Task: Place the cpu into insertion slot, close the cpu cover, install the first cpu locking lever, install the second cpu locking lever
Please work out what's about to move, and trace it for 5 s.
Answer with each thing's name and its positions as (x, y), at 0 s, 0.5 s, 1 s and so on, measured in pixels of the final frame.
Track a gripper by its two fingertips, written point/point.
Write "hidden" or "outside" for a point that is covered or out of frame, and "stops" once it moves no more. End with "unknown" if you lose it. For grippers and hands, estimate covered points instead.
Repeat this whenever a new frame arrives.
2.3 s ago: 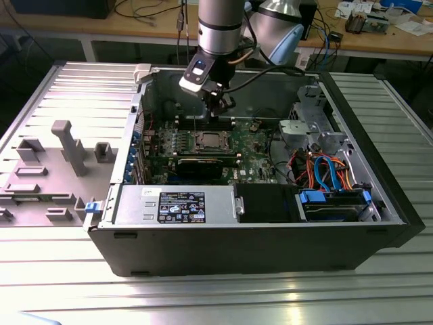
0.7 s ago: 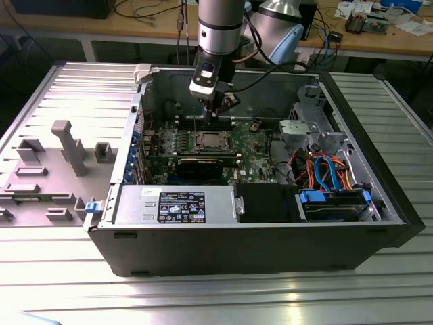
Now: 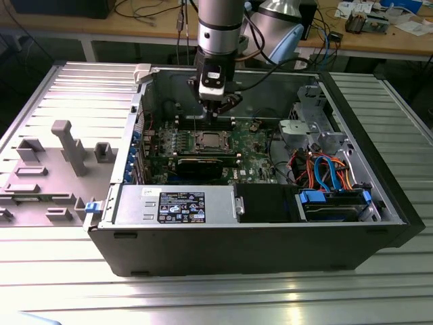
gripper: (211, 122)/(211, 122) (211, 122)/(211, 122) (211, 122)/(210, 122) (211, 123)/(210, 122) (210, 123)/(210, 123) (210, 123)/(210, 123) (210, 123)/(209, 123) (207, 122)/(207, 122) (202, 122)/(202, 122) (197, 122)/(196, 122) (196, 122)/(196, 122)

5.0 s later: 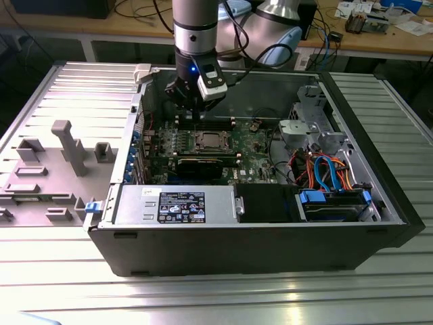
gripper: (196, 122)/(196, 122) (189, 122)/(189, 122) (189, 122)/(188, 122) (189, 122)/(188, 122) (189, 122)/(188, 122) (189, 122)/(188, 122) (188, 122)/(188, 122) (188, 122)/(188, 122) (188, 120)/(188, 120) (188, 117)/(188, 117) (189, 115)/(189, 115)

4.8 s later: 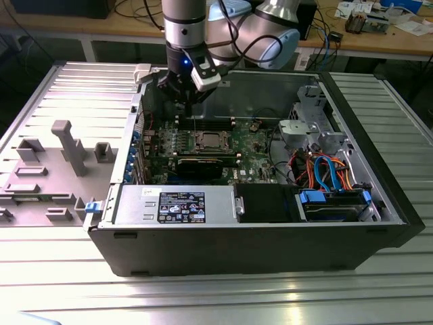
metal cpu locking lever: (195, 120) (197, 120) (201, 122) (208, 125) stops
metal cpu locking lever: (225, 139) (225, 139) (220, 142) (212, 145) stops
gripper: (189, 115)/(189, 115) (191, 114)/(191, 114) (198, 114)/(198, 114) (205, 116)/(205, 116) (208, 118)/(208, 118) (209, 120)/(209, 120) (210, 120)/(209, 120) (210, 120)/(210, 120) (211, 120)/(211, 120) stops

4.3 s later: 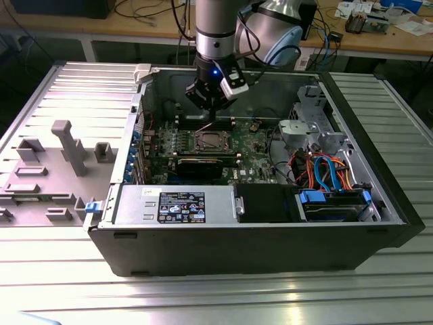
gripper: (212, 120)/(211, 120) (213, 122)/(213, 122) (215, 124)/(215, 124) (217, 127)/(217, 127) stops

